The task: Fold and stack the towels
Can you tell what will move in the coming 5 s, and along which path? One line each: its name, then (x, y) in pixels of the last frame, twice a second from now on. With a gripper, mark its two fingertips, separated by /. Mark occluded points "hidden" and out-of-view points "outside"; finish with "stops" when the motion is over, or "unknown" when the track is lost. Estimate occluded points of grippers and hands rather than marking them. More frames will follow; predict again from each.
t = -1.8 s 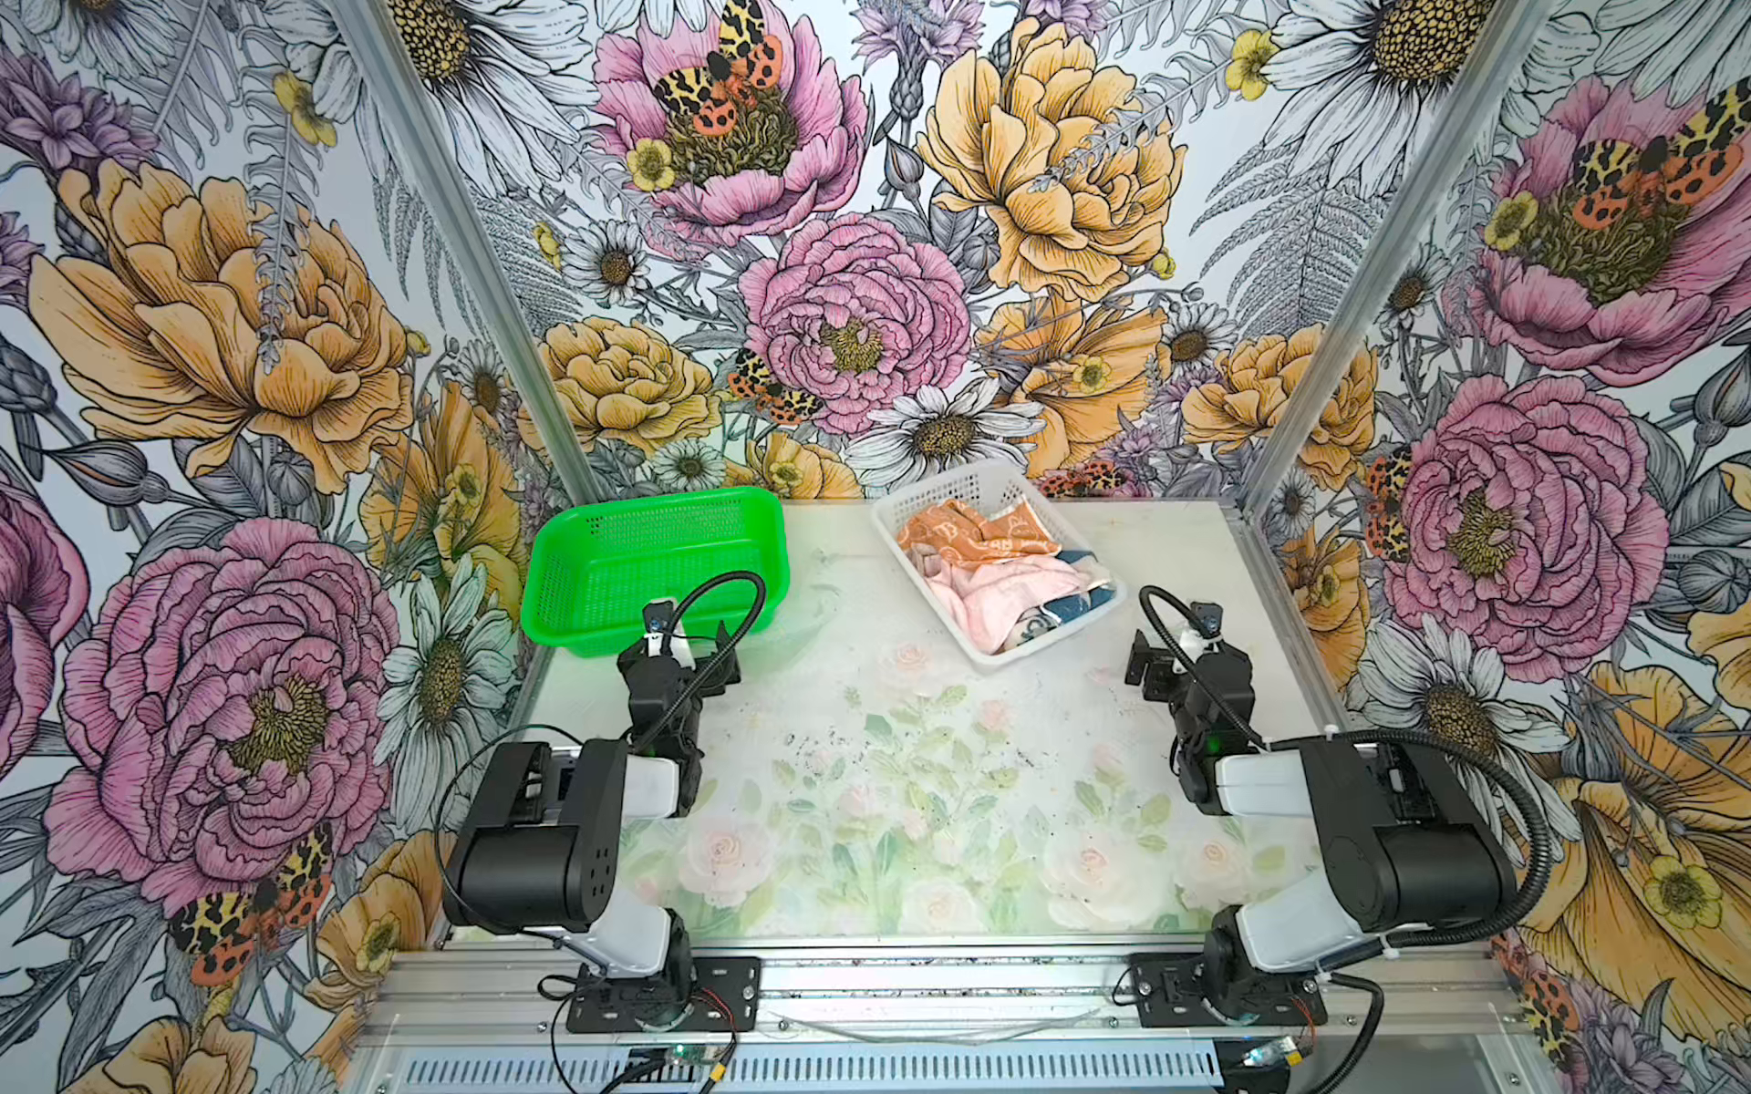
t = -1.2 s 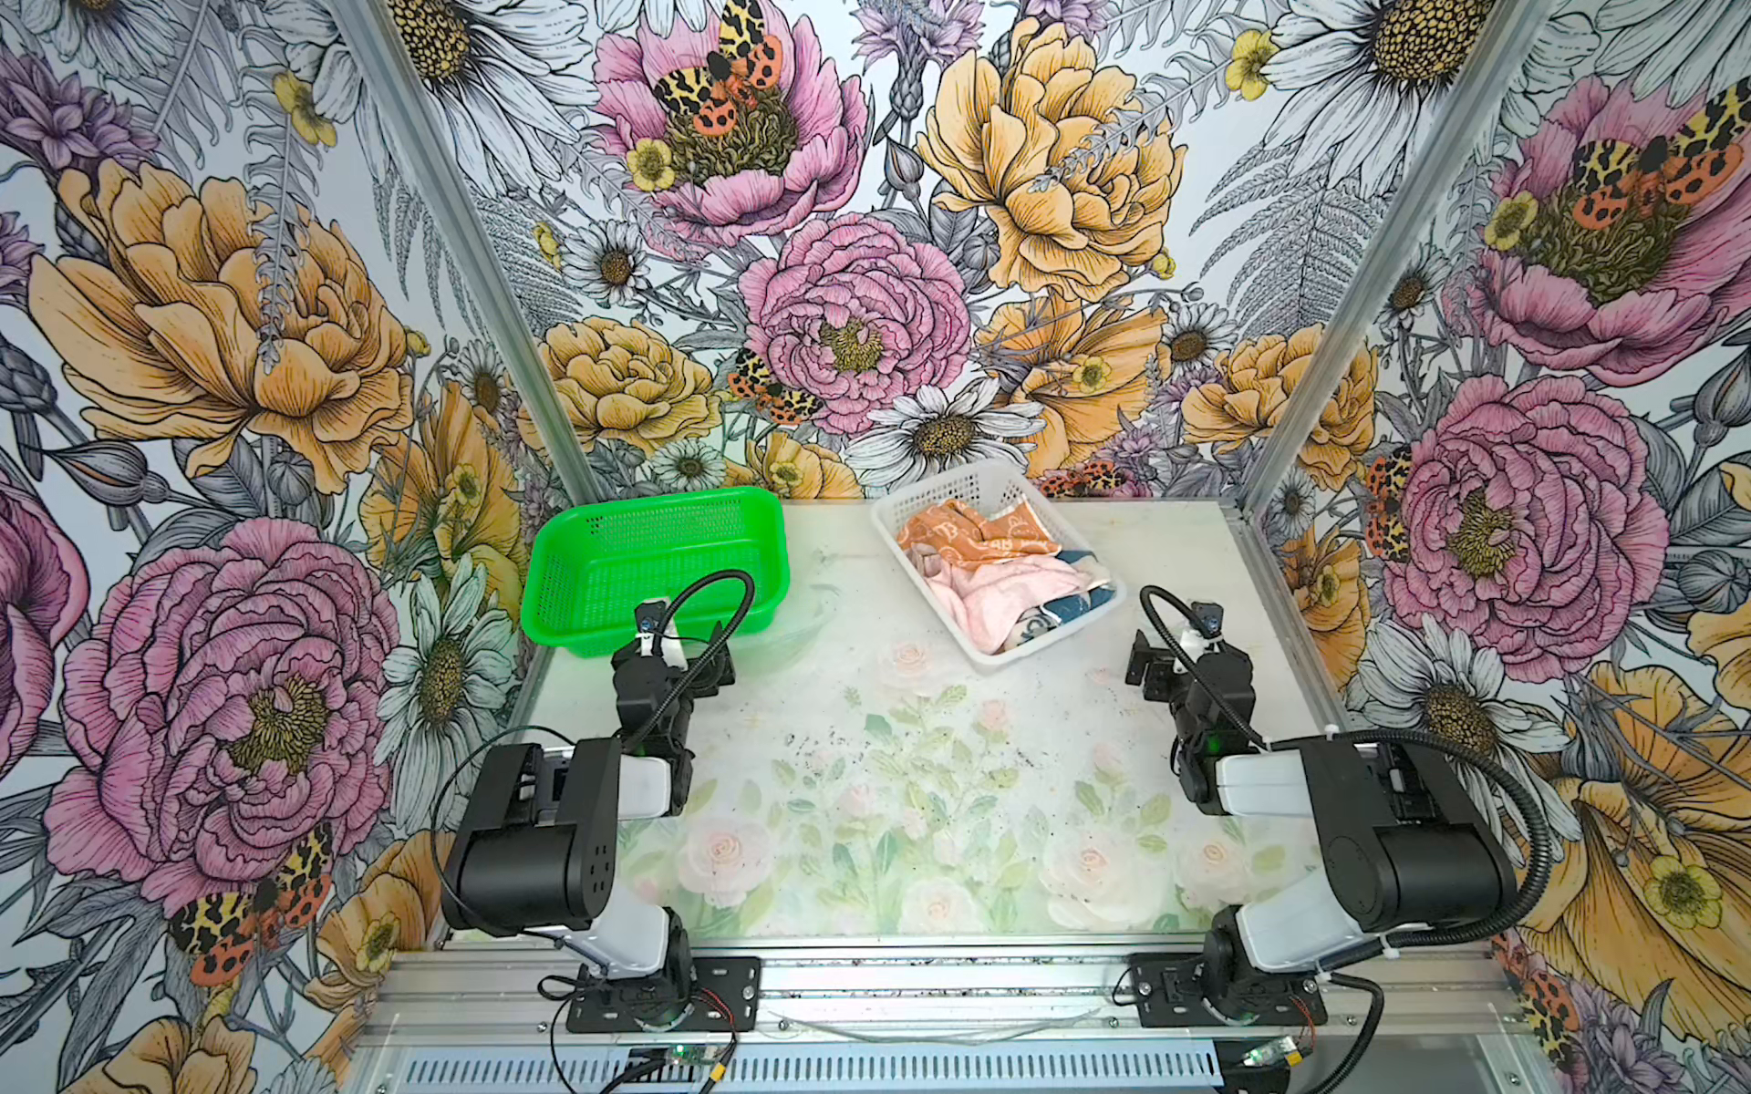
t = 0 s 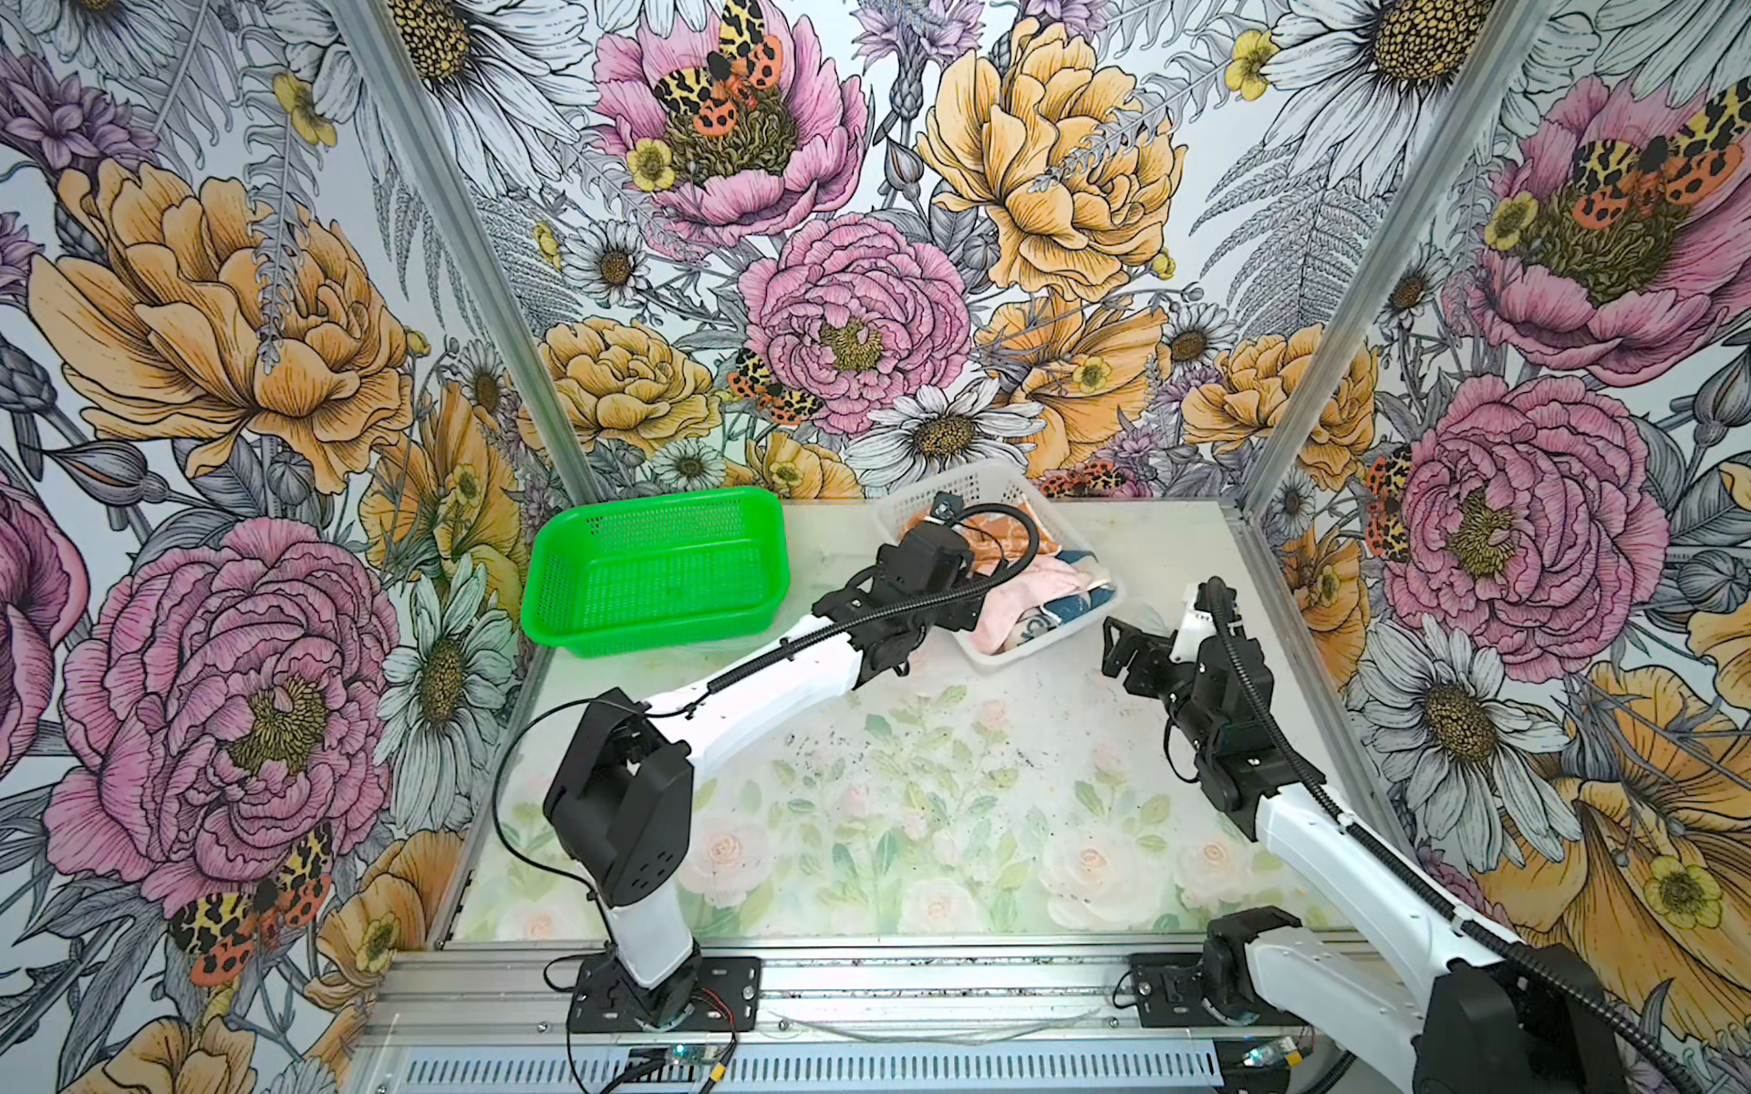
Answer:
pink towel: (1001, 596) (1001, 596) (1004, 596) (1006, 592) (985, 576) (925, 555) (793, 642) (825, 672) stops
left gripper: (963, 572)/(988, 604) (1004, 561)/(1023, 596) (1029, 566)/(1040, 591) (1033, 568)/(1040, 581) (993, 530)/(1000, 538) (900, 476)/(908, 484) (818, 544)/(826, 552) (808, 595)/(816, 601) (803, 587)/(811, 592) (795, 579)/(804, 585) (791, 577)/(799, 583)
right gripper: (1103, 670)/(1108, 621) (1105, 678)/(1111, 626) (1113, 676)/(1119, 626) (1106, 678)/(1111, 628) (1098, 678)/(1101, 629) (1089, 678)/(1086, 629) (1052, 681)/(1045, 631) (988, 664)/(980, 621) (959, 655)/(955, 612) (953, 643)/(955, 610) (960, 626)/(966, 613)

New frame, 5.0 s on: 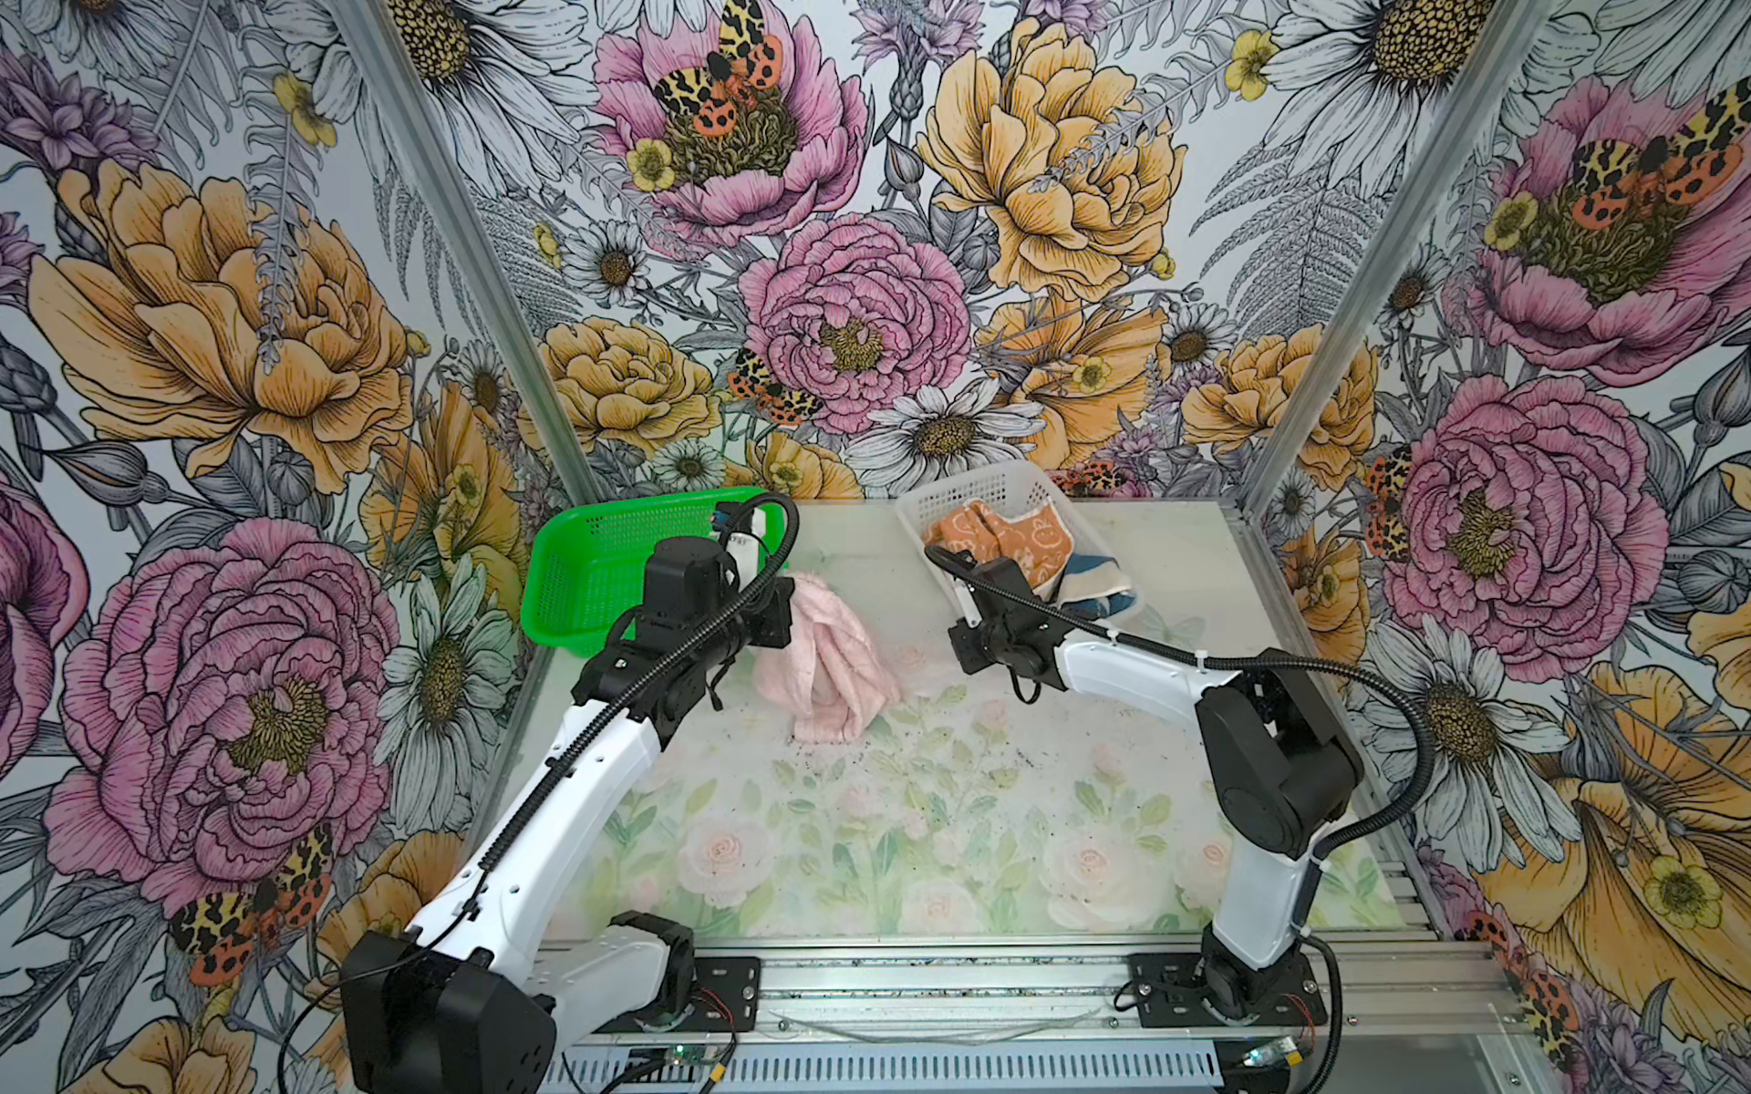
pink towel: (826, 659) (826, 659) (829, 661) (864, 649) (916, 671) (953, 704) stops
white basket of towels: (1018, 558) (1136, 572) (1216, 580) stops
left gripper: (791, 577)/(799, 583) (792, 577)/(801, 583) (803, 579)/(811, 585) (848, 560)/(856, 565) (934, 599)/(943, 606) (958, 646)/(977, 664) (885, 665)/(909, 695) (837, 686)/(857, 723) stops
right gripper: (960, 626)/(966, 613) (1058, 626)/(1065, 616) (1121, 629)/(1132, 618) (1097, 647)/(1098, 613) (1082, 689)/(1077, 641) (1065, 742)/(1056, 696) (1011, 803)/(996, 758) (957, 820)/(942, 776) (959, 792)/(949, 750) (963, 776)/(954, 737) (948, 770)/(941, 746)

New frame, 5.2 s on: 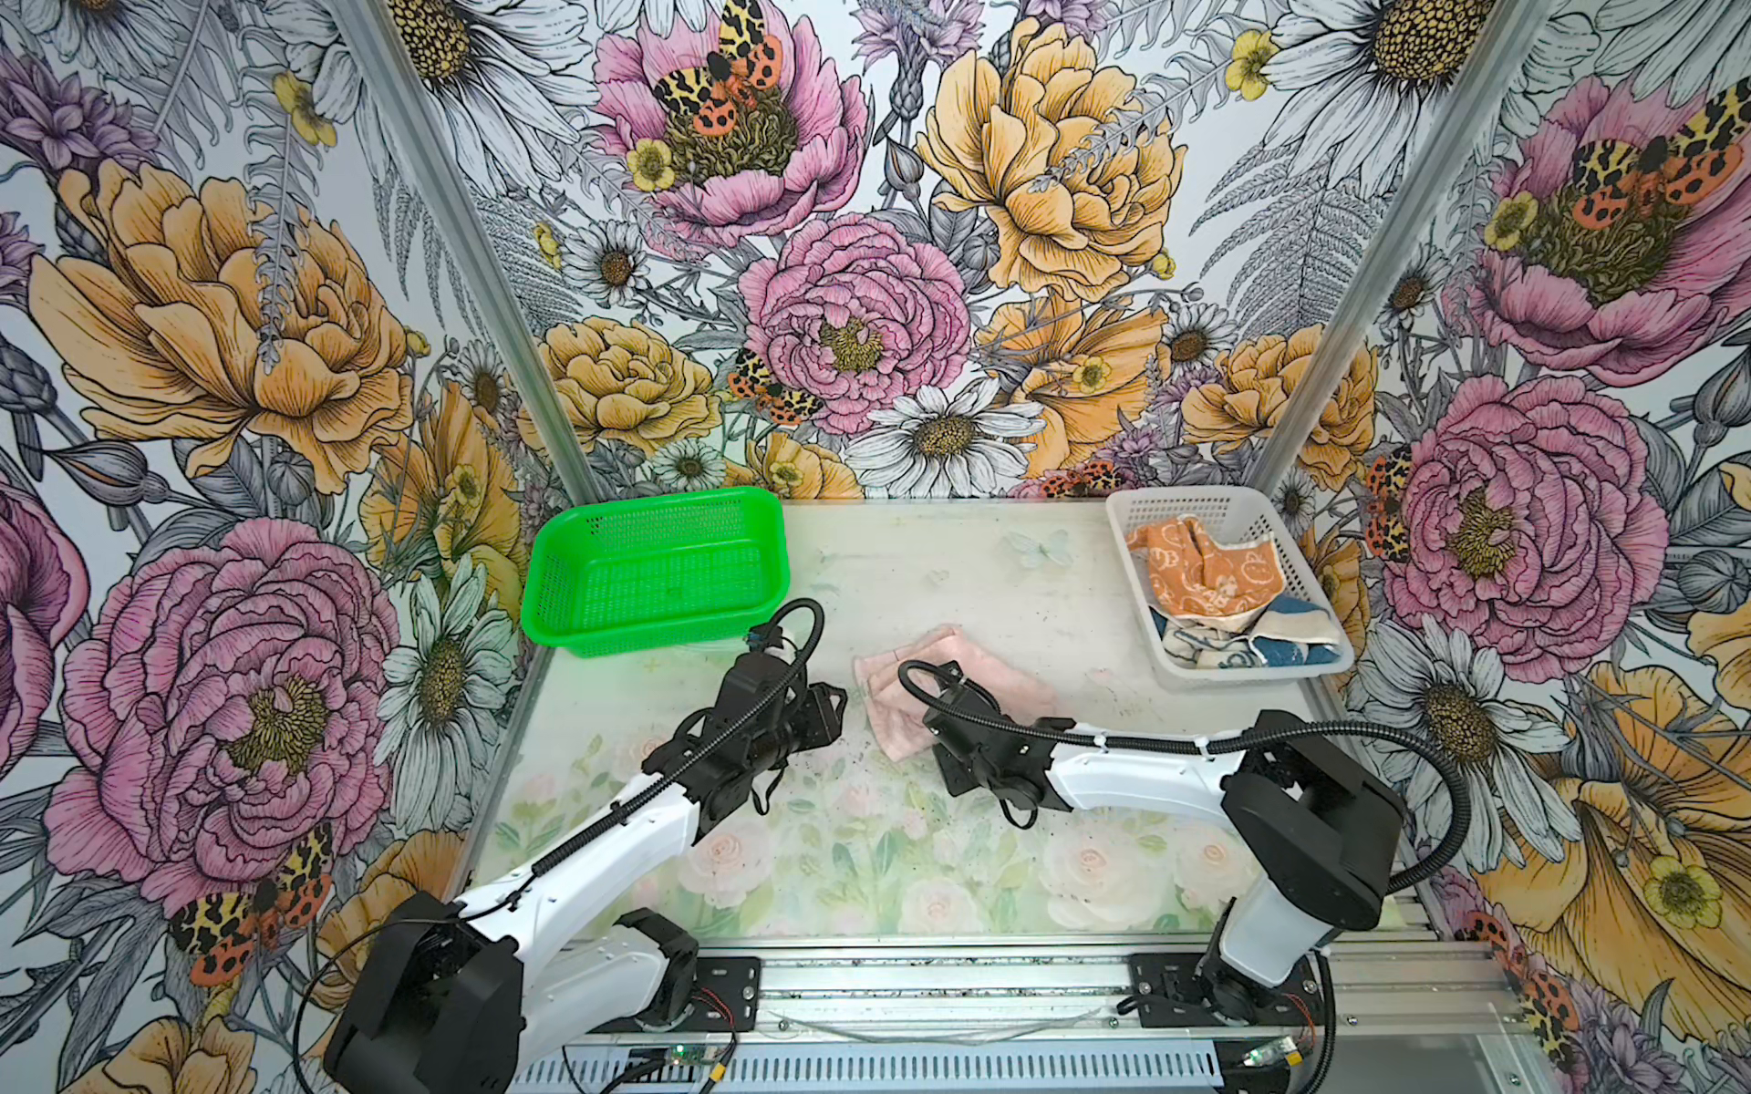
pink towel: (952, 697) (952, 697) (962, 704) (968, 708) (968, 711) (968, 722) (968, 725) (959, 721) (935, 700) (911, 650) (901, 642)
left gripper: (829, 686)/(845, 728) (867, 703)/(881, 744) (878, 711)/(889, 750) (885, 699)/(896, 736) (888, 690)/(897, 721) (871, 678)/(879, 690) (867, 676)/(875, 684) (863, 670)/(871, 679) (839, 628)/(847, 636) (787, 537)/(795, 545) (734, 505)/(745, 516)
right gripper: (944, 763)/(938, 747) (988, 755)/(982, 747) (1021, 794)/(1015, 786) (1030, 807)/(1025, 799) (1026, 811)/(1020, 803) (1024, 833)/(1018, 824) (1017, 833)/(1011, 824) (1009, 821)/(1003, 813) (1016, 754)/(1013, 745) (1061, 607)/(1064, 596) (1121, 560)/(1127, 549)

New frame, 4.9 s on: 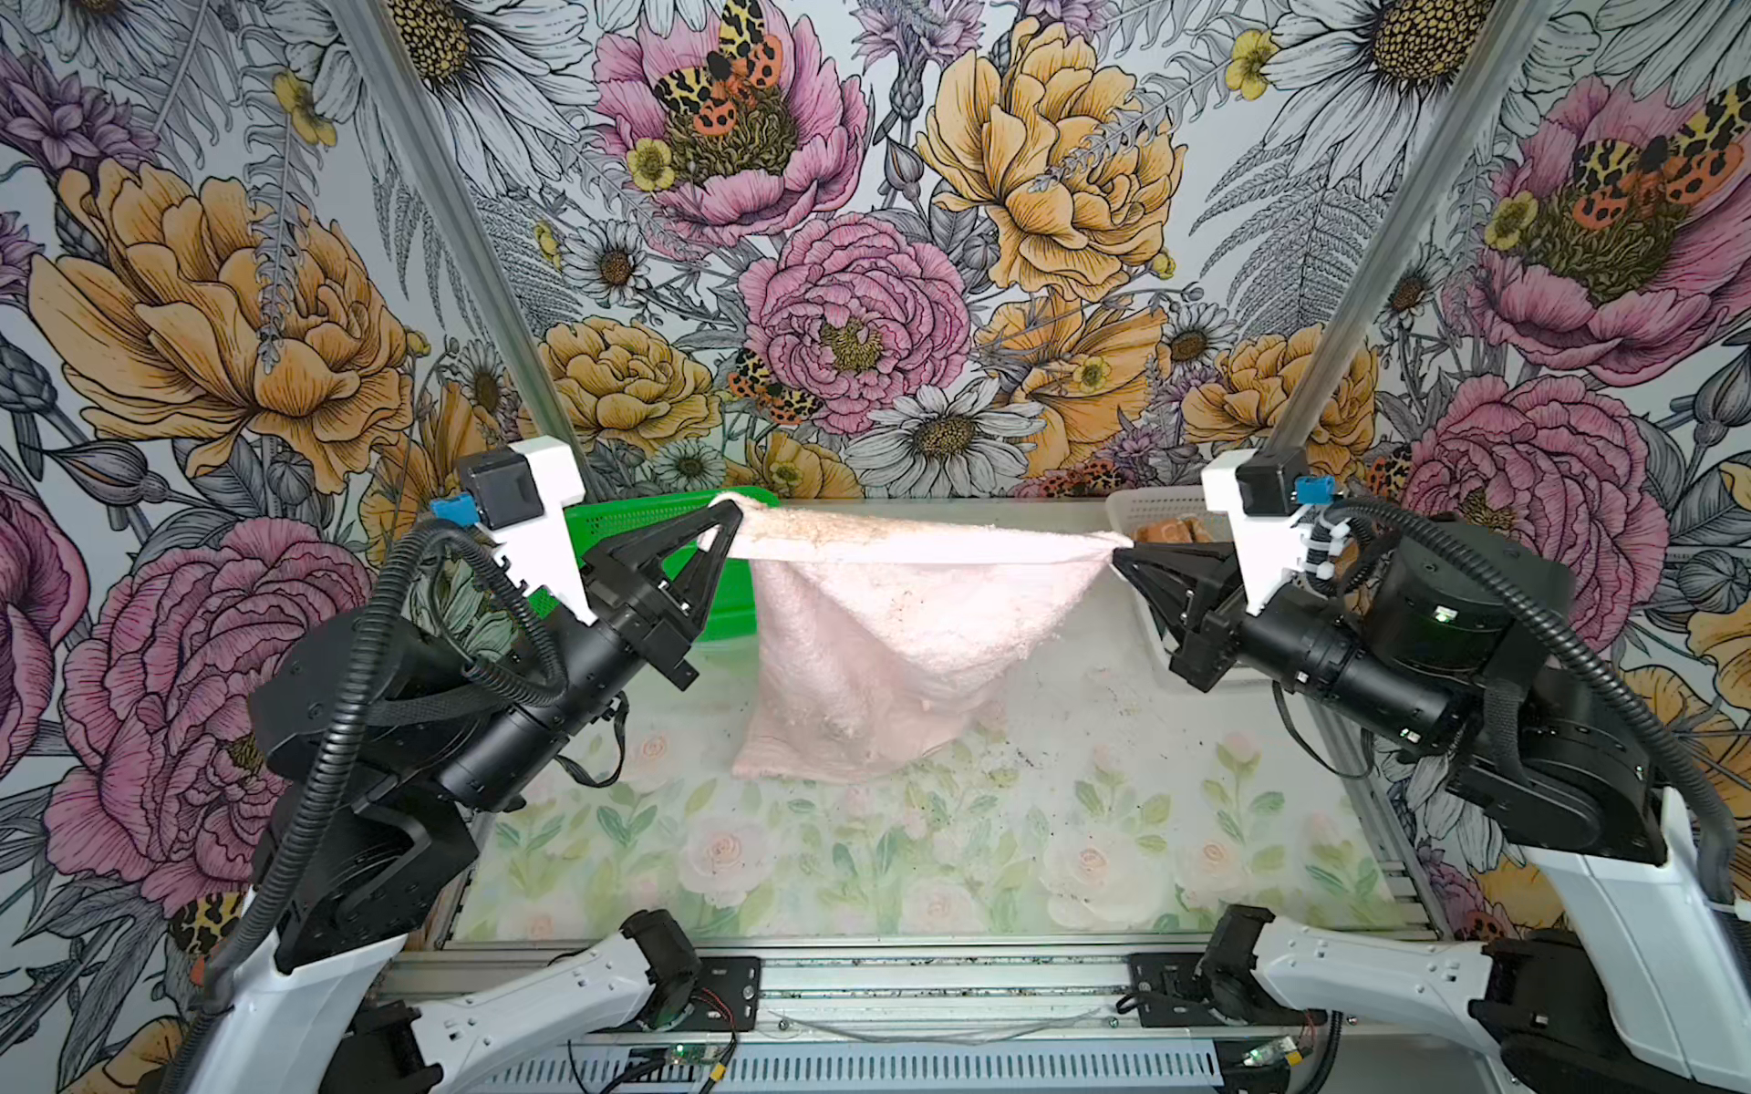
pink towel: (889, 632) (934, 669) (956, 686) (956, 694) (959, 705) (958, 718) stops
left gripper: (731, 501)/(741, 511) (744, 518)/(755, 529) (744, 567)/(755, 578) (779, 529)/(788, 540) (840, 537)/(848, 546) (874, 557)/(883, 565) (872, 613)/(884, 627) (859, 685)/(876, 707) (850, 758)/(873, 786) (870, 838)/(895, 857) (906, 859)/(931, 881)
right gripper: (1111, 561)/(1116, 550) (1148, 559)/(1155, 548) (1197, 592)/(1205, 579) (1154, 555)/(1162, 543) (1095, 536)/(1099, 525) (1047, 558)/(1045, 547) (1034, 616)/(1028, 598) (1034, 685)/(1024, 655) (1036, 750)/(1022, 712) (1044, 791)/(1033, 755) (1038, 776)/(1027, 740)

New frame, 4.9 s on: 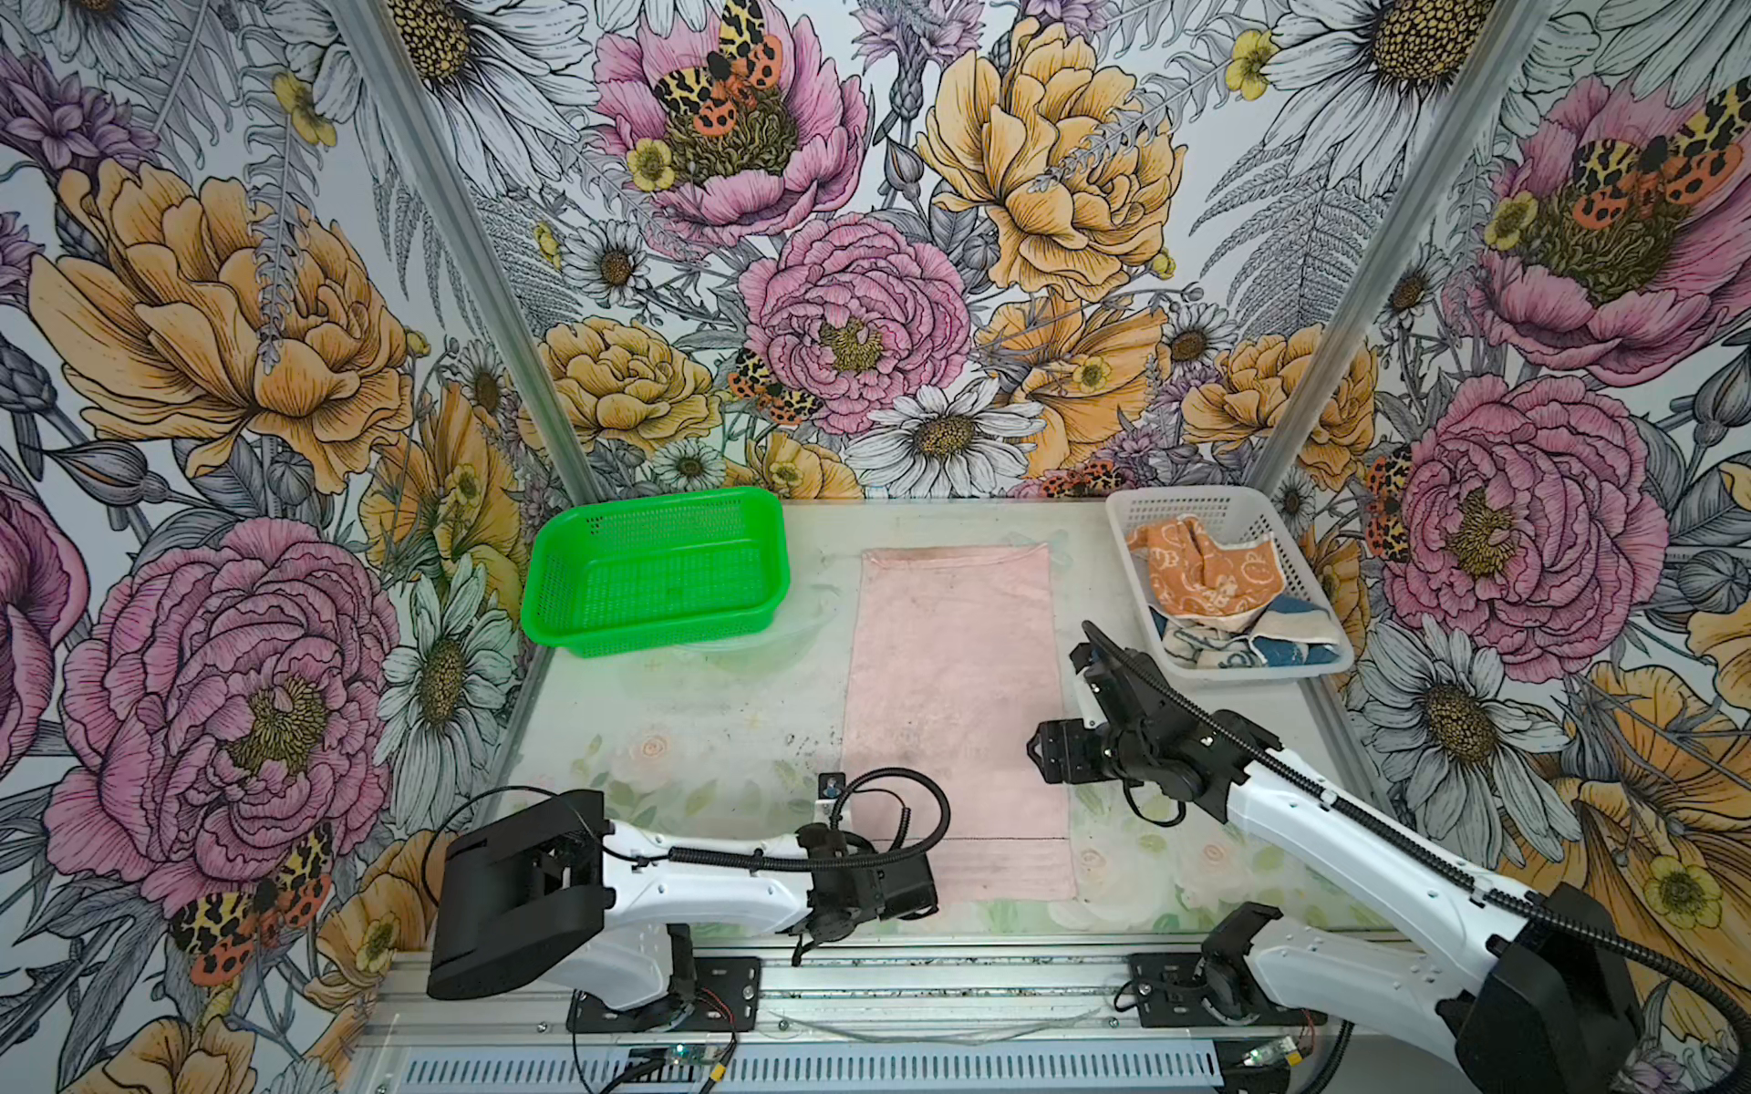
left gripper: (908, 881)/(933, 903) (889, 717)/(919, 741) (937, 552)/(958, 588) (958, 522)/(977, 558) (965, 529)/(982, 556) (946, 510)/(962, 537) (921, 484)/(937, 515) (899, 576)/(916, 610) (879, 748)/(896, 782) (871, 856)/(885, 893) (881, 865)/(894, 896)
right gripper: (1040, 774)/(1029, 738) (1026, 788)/(1012, 752) (985, 760)/(969, 727) (972, 764)/(952, 735) (971, 766)/(949, 738) (971, 766)/(949, 738) (971, 766)/(949, 738) (994, 798)/(974, 769) (1033, 851)/(1015, 820) (1056, 902)/(1040, 869) (1058, 914)/(1041, 886)

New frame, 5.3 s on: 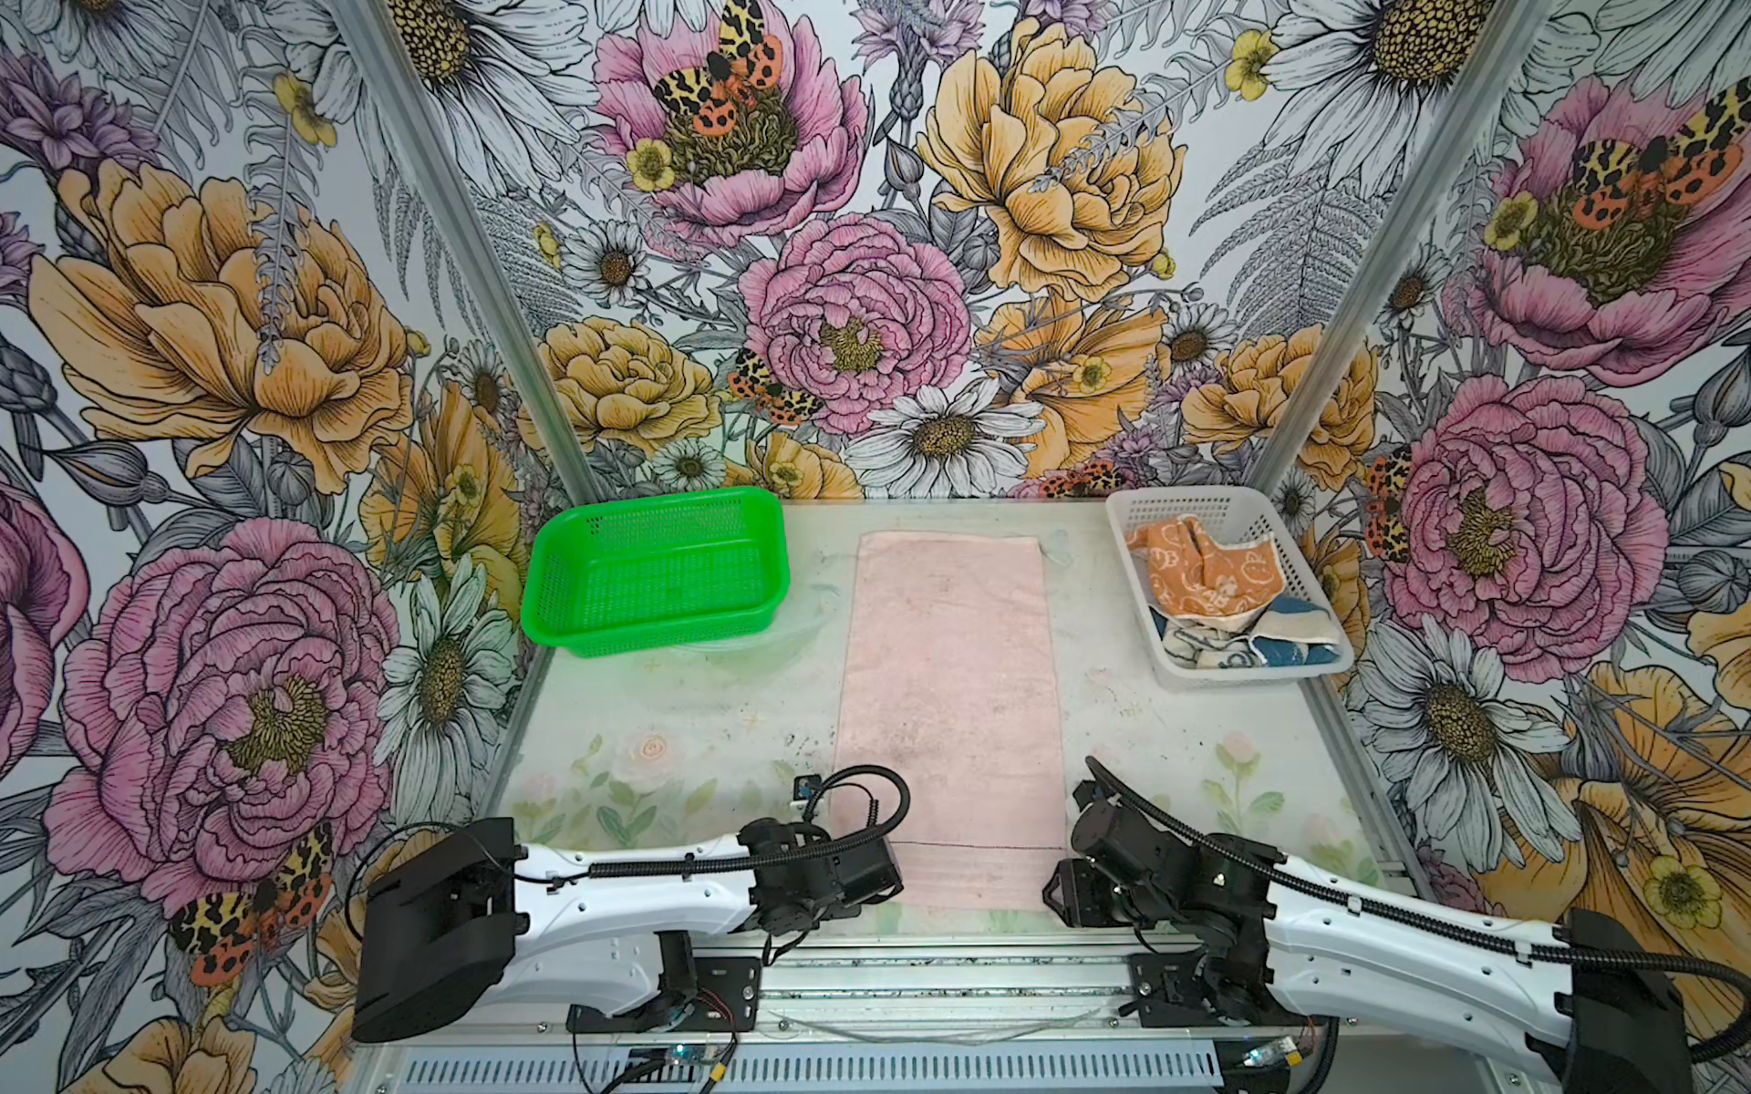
pink towel: (949, 722) (948, 726) (947, 730) (941, 749) (947, 685) (944, 662) stops
left gripper: (886, 870)/(900, 894) (889, 883)/(899, 901) (892, 897)/(897, 908) (875, 903)/(884, 913) (874, 724)/(882, 733) (884, 599)/(892, 607) (884, 586)/(892, 593) (884, 574)/(892, 580) (878, 560)/(892, 566) (865, 556)/(891, 564) (859, 552)/(889, 558)
right gripper: (1059, 916)/(1042, 892) (1055, 907)/(1045, 889) (1051, 897)/(1048, 886) (1051, 867)/(1048, 856) (1062, 736)/(1059, 725) (1056, 629)/(1053, 618) (1049, 609)/(1048, 598) (1042, 588)/(1042, 577) (1040, 585)/(1042, 571) (1031, 580)/(1039, 555) (1029, 593)/(1037, 566)

